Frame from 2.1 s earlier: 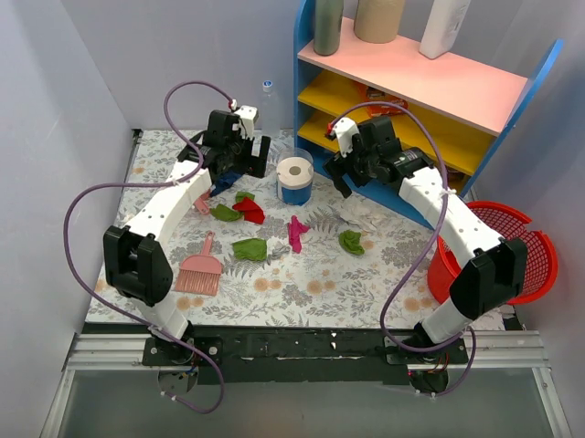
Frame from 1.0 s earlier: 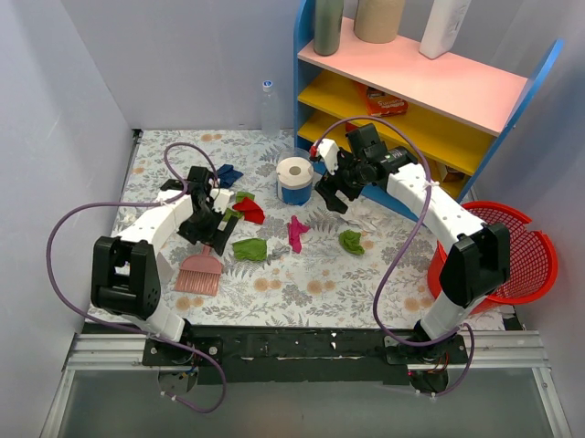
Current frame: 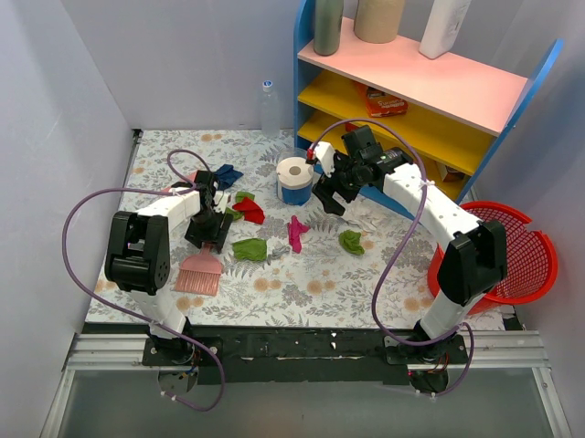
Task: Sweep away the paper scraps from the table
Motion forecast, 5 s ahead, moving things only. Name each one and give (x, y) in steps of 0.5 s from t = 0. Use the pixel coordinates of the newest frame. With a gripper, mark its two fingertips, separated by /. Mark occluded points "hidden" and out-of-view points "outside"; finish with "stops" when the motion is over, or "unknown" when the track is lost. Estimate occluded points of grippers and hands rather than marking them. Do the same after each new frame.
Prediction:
pink hand brush: (200, 270) (200, 270) (200, 270) (200, 270) (200, 271) (200, 270) (207, 261) (219, 241) (243, 211) (251, 200) (255, 196)
robot's left gripper: (202, 248)/(220, 252) (202, 251)/(214, 253) (206, 251)/(212, 252) (206, 251)/(213, 252) (210, 253)/(216, 254) (209, 251)/(215, 253) (217, 237)/(223, 239) (223, 218)/(229, 220) (252, 187)/(258, 191) (263, 175)/(268, 180) (262, 174)/(267, 179)
robot's right gripper: (326, 210)/(339, 186) (325, 211)/(338, 187) (323, 210)/(336, 186) (322, 211)/(334, 186) (322, 211)/(334, 186) (321, 211)/(333, 186) (318, 194)/(334, 169) (304, 190)/(320, 169) (280, 163)/(293, 149) (275, 157)/(287, 147) (283, 152)/(293, 143)

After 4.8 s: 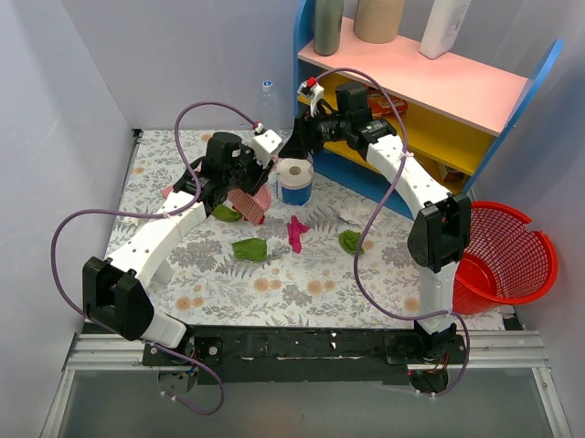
pink hand brush: (252, 197) (259, 195) (265, 191) (267, 187) (274, 183) (294, 178) (289, 180) (282, 184) stops
robot's left gripper: (263, 173)/(268, 178) (270, 173)/(275, 179) (277, 169)/(282, 175) (278, 161)/(283, 167) (271, 159)/(289, 179) (258, 158)/(278, 181) (275, 170)/(284, 187) (285, 182)/(285, 184) stops
robot's right gripper: (279, 153)/(289, 144) (283, 154)/(290, 146) (284, 153)/(290, 147) (285, 152)/(289, 148) (290, 149)/(290, 149) (313, 157)/(313, 156) (304, 153)/(304, 152) (299, 160)/(299, 158) (300, 176)/(299, 162) (297, 178)/(297, 169) (296, 176)/(297, 169)

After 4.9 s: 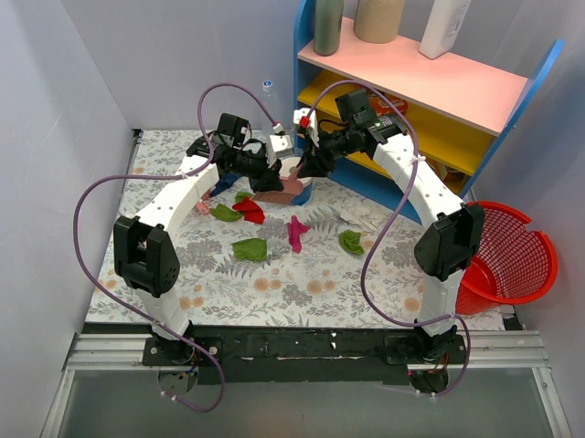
pink hand brush: (281, 188) (281, 188) (286, 192) (294, 194) (300, 195) stops
robot's left gripper: (283, 186)/(284, 188) (283, 186)/(284, 188) (276, 174)/(285, 188) (194, 188)/(220, 183) (181, 212)/(204, 199) (193, 211)/(210, 199) (194, 211)/(205, 204) (178, 209)/(200, 195) (187, 214)/(209, 200) (177, 223)/(198, 212) (175, 218)/(196, 209)
robot's right gripper: (296, 176)/(297, 169) (295, 177)/(295, 170) (295, 177)/(296, 175) (316, 184)/(317, 182) (314, 182)/(315, 180) (314, 181)/(314, 180) (313, 183)/(314, 182) stops

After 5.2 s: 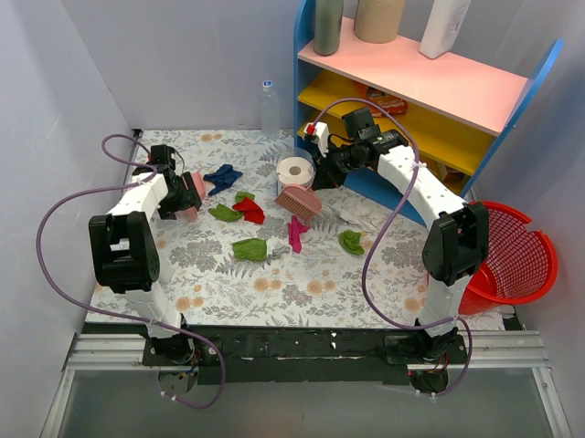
pink hand brush: (300, 199) (300, 199) (300, 201) (298, 203) (299, 204) (315, 205) (353, 200) (387, 196) (383, 204) (370, 216) (348, 225)
pink dustpan: (183, 192) (183, 192) (182, 192) (182, 193) (184, 191) (223, 164) (263, 220) (300, 267) (307, 265) (313, 263) (315, 260)
green paper scrap: (351, 242) (351, 242) (351, 242) (351, 242) (351, 242) (351, 242) (351, 242) (351, 242) (351, 242) (349, 248) (338, 261)
white paper scrap: (360, 215) (360, 215) (360, 215) (360, 215) (360, 215) (360, 215) (360, 215) (360, 215) (360, 215) (352, 222) (330, 239)
robot's left gripper: (177, 218)/(197, 209) (185, 218)/(198, 213) (185, 224)/(195, 221) (183, 220)/(192, 218) (183, 219)/(190, 217) (208, 196)/(217, 196) (223, 247)/(228, 253) (256, 278)/(260, 286) (266, 274)/(270, 282) (273, 269)/(277, 277) (279, 267)/(283, 274)
robot's right gripper: (313, 186)/(314, 185) (313, 186)/(314, 185) (313, 187)/(313, 186) (310, 190)/(310, 188) (310, 190)/(311, 189) (327, 194)/(328, 192) (358, 187)/(360, 186) (390, 193)/(391, 192) (387, 194)/(389, 193) (376, 207)/(377, 206) (346, 235)/(347, 233)

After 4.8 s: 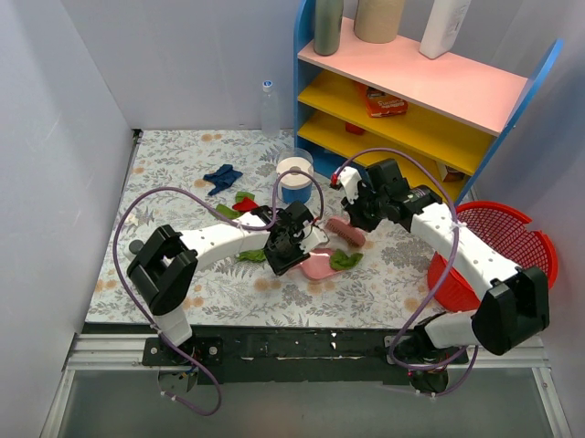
pink hand brush: (348, 229) (348, 219) (351, 218) (338, 232) (342, 228) (366, 214) (378, 171) (380, 120) (385, 104) (393, 97) (400, 93)
pink dustpan: (315, 261) (314, 259) (310, 264) (312, 264) (317, 259) (320, 251) (345, 220) (394, 199) (439, 213) (449, 199) (470, 204)
green paper scrap: (345, 260) (328, 263) (317, 269) (314, 270) (323, 263) (329, 256) (350, 230) (395, 214) (437, 230) (448, 220) (472, 227)
white paper scrap: (335, 235) (324, 243) (315, 252) (317, 253) (324, 246) (328, 238) (353, 209) (403, 191) (449, 210) (453, 194) (471, 202)
robot's left gripper: (278, 268)/(282, 275) (276, 268)/(280, 276) (265, 272)/(268, 280) (268, 274)/(271, 281) (276, 268)/(280, 275) (278, 263)/(282, 270) (291, 239)/(295, 247) (341, 213)/(344, 222) (378, 223)/(381, 232) (389, 207)/(391, 217) (420, 193)/(420, 203)
robot's right gripper: (353, 223)/(354, 221) (350, 220)/(351, 218) (365, 198)/(366, 196) (338, 233)/(339, 232) (349, 214)/(351, 213) (370, 203)/(371, 202) (383, 171)/(384, 170) (396, 115)/(398, 113) (400, 108)/(402, 106) (408, 101)/(410, 100) (415, 98)/(418, 97)

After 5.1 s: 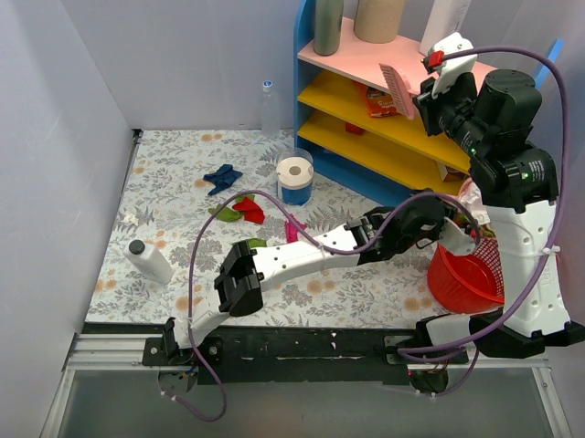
pink hand brush: (402, 92) (405, 91) (409, 86) (421, 64) (388, 90) (351, 184) (356, 214) (356, 218) (356, 217) (325, 204) (269, 179)
pink dustpan: (475, 206) (475, 200) (474, 193) (464, 184) (374, 221) (317, 267) (317, 276) (317, 277) (318, 276) (305, 277) (278, 279)
green paper scrap: (479, 229) (467, 247) (458, 262) (461, 263) (461, 263) (461, 263) (461, 263) (461, 263) (461, 263) hidden hidden
white paper scrap: (475, 204) (475, 247) (475, 281) stops
robot's left gripper: (429, 191)/(427, 200) (451, 169)/(447, 176) (453, 169)/(449, 175) (413, 168)/(411, 176) (316, 215)/(318, 226) (270, 276)/(272, 284) (278, 274)/(280, 286) (283, 277)/(285, 285) (279, 283)/(280, 290) (268, 260)/(269, 270) (234, 270)/(234, 280)
robot's right gripper: (418, 95)/(420, 94) (420, 94)/(423, 93) (424, 94)/(426, 92) (438, 73)/(440, 72) (407, 94)/(410, 92) (362, 180)/(363, 178) (364, 207)/(365, 206) (362, 210)/(363, 208) (361, 210)/(363, 209) (350, 183)/(351, 182) (277, 156)/(278, 155)

